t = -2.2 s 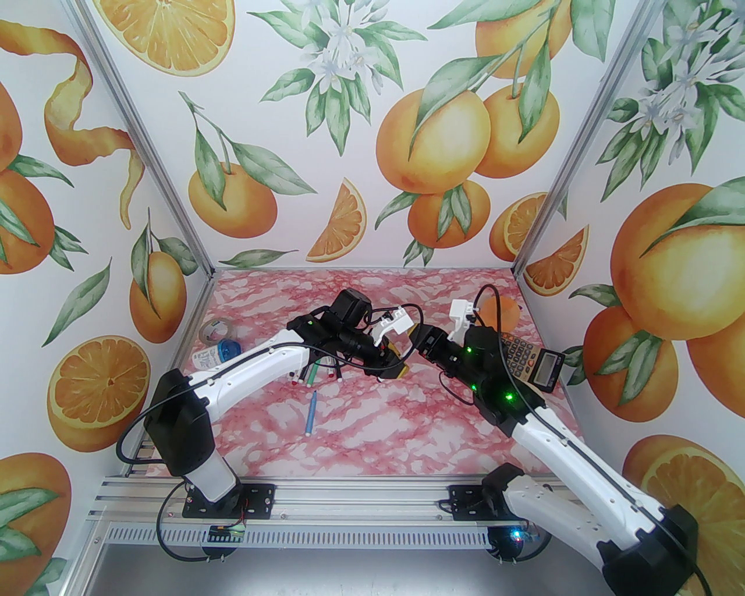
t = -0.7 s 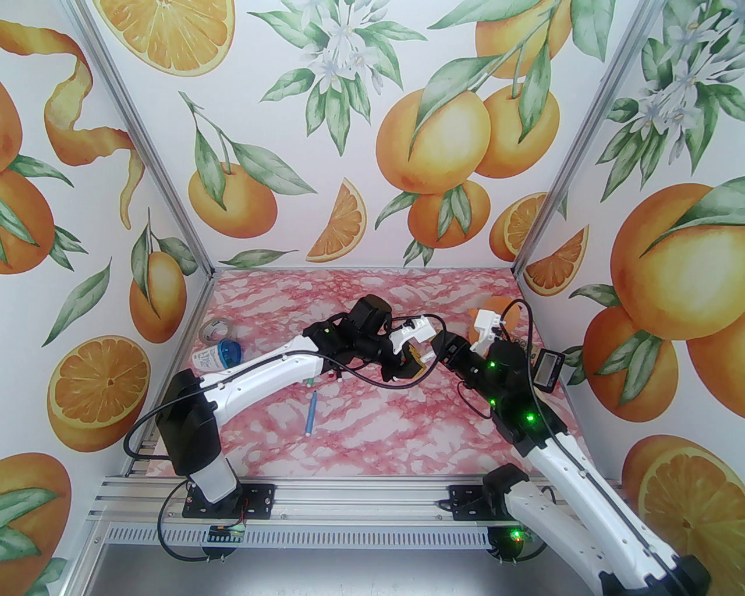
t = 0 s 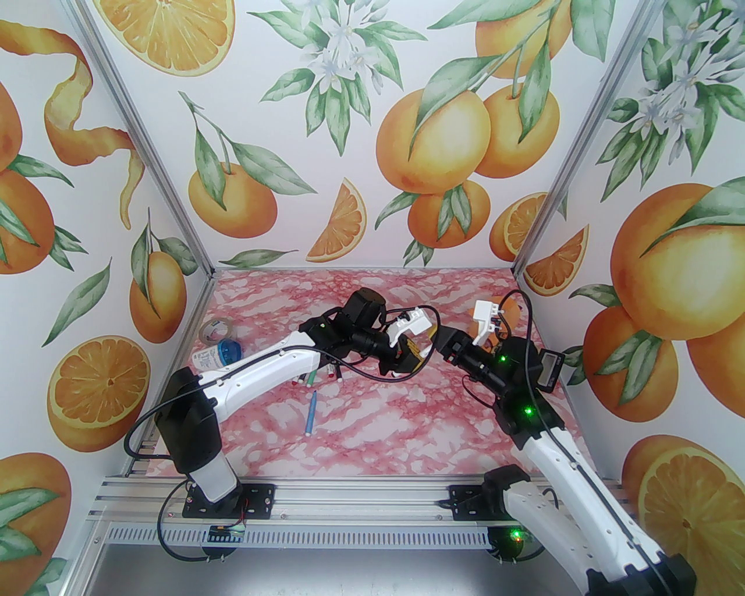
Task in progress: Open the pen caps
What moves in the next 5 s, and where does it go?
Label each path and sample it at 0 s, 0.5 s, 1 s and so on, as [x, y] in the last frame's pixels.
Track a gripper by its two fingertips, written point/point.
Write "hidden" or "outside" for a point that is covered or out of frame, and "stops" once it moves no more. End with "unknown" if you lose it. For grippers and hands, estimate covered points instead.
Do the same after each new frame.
white pen: [409, 360] [404, 368] [389, 355] [381, 347] [381, 348] [382, 348] [382, 348] [382, 349] [382, 349] [380, 347] [358, 351]
left gripper: [418, 362]/[414, 353] [409, 372]/[404, 363] [395, 359]/[390, 350] [387, 352]/[382, 342] [387, 353]/[383, 344] [388, 354]/[383, 345] [388, 354]/[383, 345] [388, 354]/[383, 345] [388, 354]/[383, 345] [386, 352]/[382, 343] [364, 356]/[358, 348]
right gripper: [432, 341]/[438, 338] [462, 312]/[469, 307] [448, 349]/[454, 345] [433, 378]/[439, 375] [423, 388]/[429, 385] [419, 392]/[425, 390] [419, 390]/[427, 389] [420, 385]/[431, 382] [421, 379]/[435, 376] [425, 379]/[454, 372] [439, 389]/[477, 375]

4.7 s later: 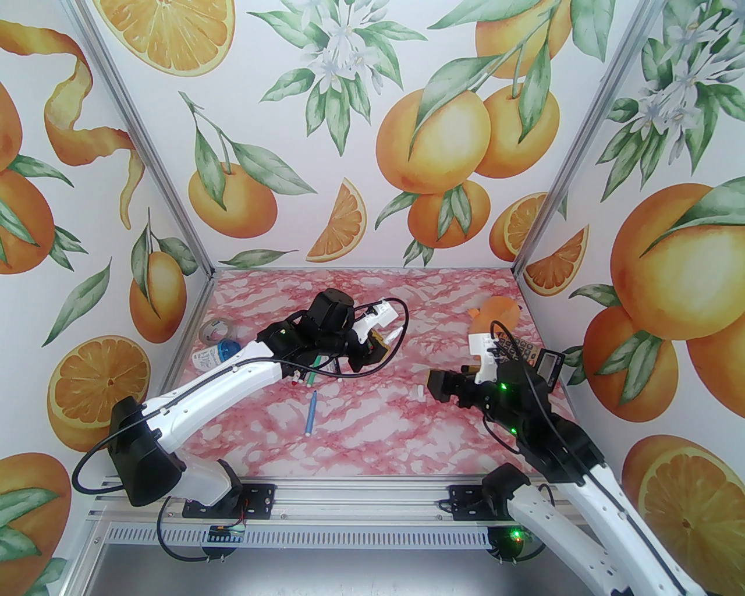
white pen: [380, 346] [343, 354] [324, 376] [324, 391] [325, 406] stops
left gripper: [385, 352]/[381, 342] [349, 359]/[342, 353] [326, 388]/[319, 385] [328, 399]/[320, 397] [329, 410]/[321, 409] [331, 413]/[323, 412] [333, 413]/[323, 412] [334, 408]/[320, 406] [326, 383]/[312, 380] [319, 357]/[303, 354] [312, 337]/[296, 334]
right gripper: [428, 381]/[466, 370] [446, 395]/[484, 378] [432, 412]/[461, 390] [431, 414]/[459, 391] [430, 416]/[458, 392] [430, 417]/[458, 392] [430, 417]/[458, 392] [430, 415]/[459, 391] [435, 408]/[467, 386] [439, 401]/[474, 380] [442, 397]/[480, 377]

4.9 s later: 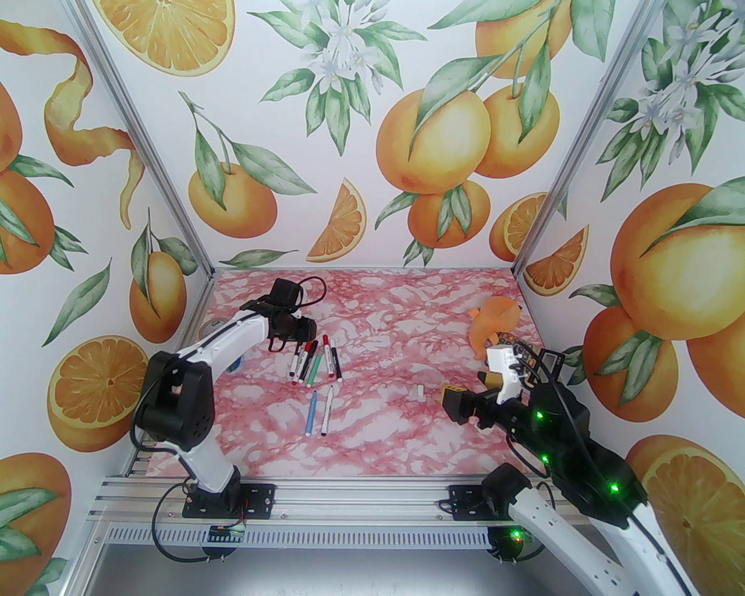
black and white marker: [296, 355] [296, 355] [296, 355] [295, 355] [291, 354] [319, 330] [380, 347] [388, 356] [396, 365] stops
black marker cap: [300, 339] hidden hidden hidden hidden [326, 315] [391, 329] [400, 340] [408, 350] stops
left gripper: [313, 336]/[297, 333] [309, 341]/[292, 339] [306, 348]/[289, 346] [302, 353]/[291, 350] [297, 352]/[289, 349] [325, 330]/[316, 326] [385, 347]/[379, 341] [394, 356]/[388, 350] [403, 364]/[397, 358] stops
right gripper: [442, 396]/[481, 376] [439, 401]/[475, 380] [438, 403]/[473, 381] [438, 402]/[473, 380] [438, 397]/[473, 379] [413, 359]/[444, 356] [399, 339]/[424, 339] [402, 338]/[423, 340] [405, 338]/[423, 342] [404, 341]/[418, 343] [405, 347]/[413, 346]

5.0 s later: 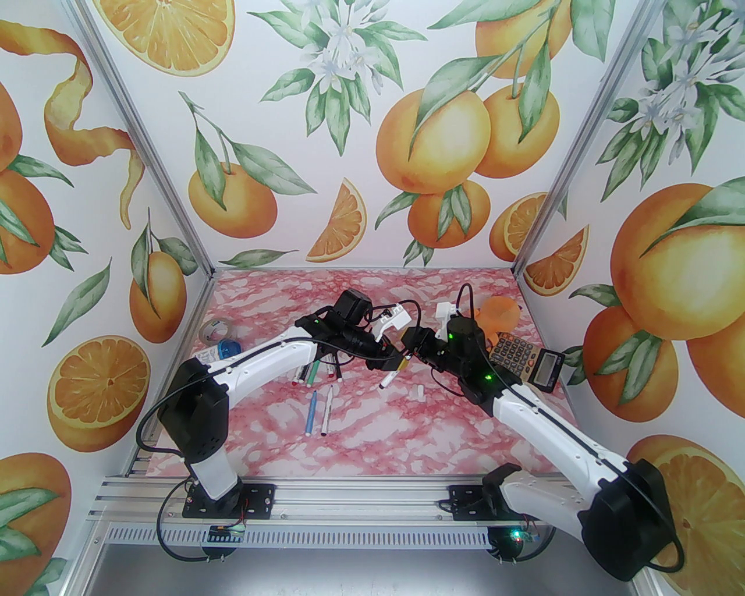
black and white marker: [397, 367] [398, 366] [403, 365] [407, 364] [407, 359] [398, 353] [383, 348] stops
black marker cap: [410, 352] [411, 350] hidden hidden [425, 343] hidden hidden hidden [427, 386] stops
left gripper: [404, 366]/[398, 360] [405, 368]/[399, 360] [411, 368]/[406, 358] [417, 366]/[412, 356] [416, 360]/[411, 351] [407, 355]/[402, 346] [393, 349]/[388, 340] stops
right gripper: [405, 347]/[413, 346] [407, 347]/[414, 345] [416, 349]/[423, 346] [424, 349]/[430, 345] [423, 341]/[429, 337] [428, 341]/[435, 337] [439, 347]/[445, 343] [434, 366]/[440, 363] [427, 380]/[433, 379] [424, 385]/[431, 384] [423, 386]/[431, 385]

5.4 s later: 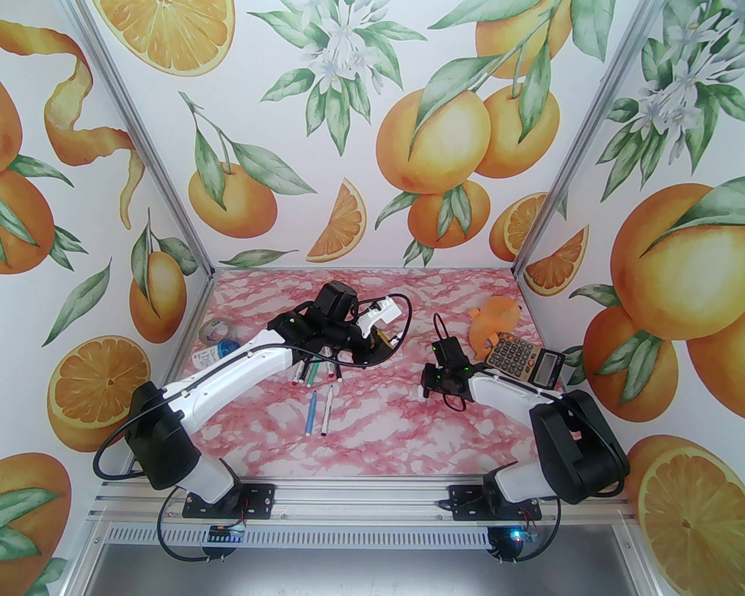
black and white marker: [380, 348] [380, 348] [376, 348] [359, 353] [351, 387] [346, 404] [343, 410] stops
left gripper: [390, 349]/[385, 341] [390, 348]/[385, 340] [385, 348]/[380, 341] [366, 350]/[359, 347] [355, 386]/[347, 384] [351, 403]/[343, 402] [348, 409]/[339, 407] [345, 412]/[337, 410] [349, 413]/[334, 411] [347, 402]/[328, 400] [330, 369]/[312, 365]
right gripper: [423, 388]/[431, 386] [421, 371]/[434, 369] [420, 363]/[448, 359] [427, 391]/[459, 374] [434, 407]/[465, 390] stops

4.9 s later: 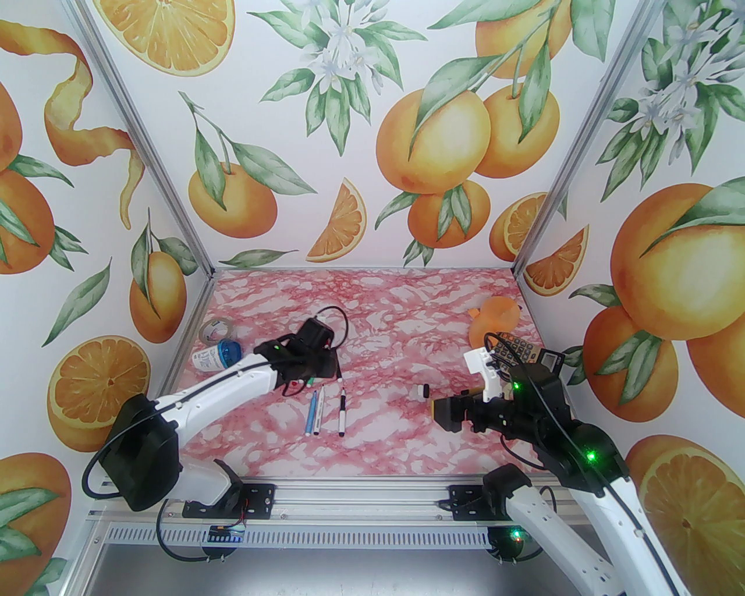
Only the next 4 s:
white marker with red cap: hidden [302, 362] [302, 362] [299, 361] [294, 357] [317, 339] [373, 342] [401, 362] [404, 366]
left gripper: [333, 370]/[315, 367] [316, 362]/[299, 358] [308, 360]/[293, 357] [304, 362]/[293, 360] [299, 360]/[290, 357] [321, 341]/[313, 338] [378, 343]/[372, 338] [407, 361]/[400, 355] [411, 365]/[404, 359]
right gripper: [432, 409]/[463, 392] [432, 409]/[463, 392] [432, 409]/[463, 392] [432, 409]/[463, 392] [432, 409]/[463, 392] [428, 382]/[459, 374] [422, 345]/[448, 346] [417, 334]/[436, 339] [411, 338]/[427, 342]

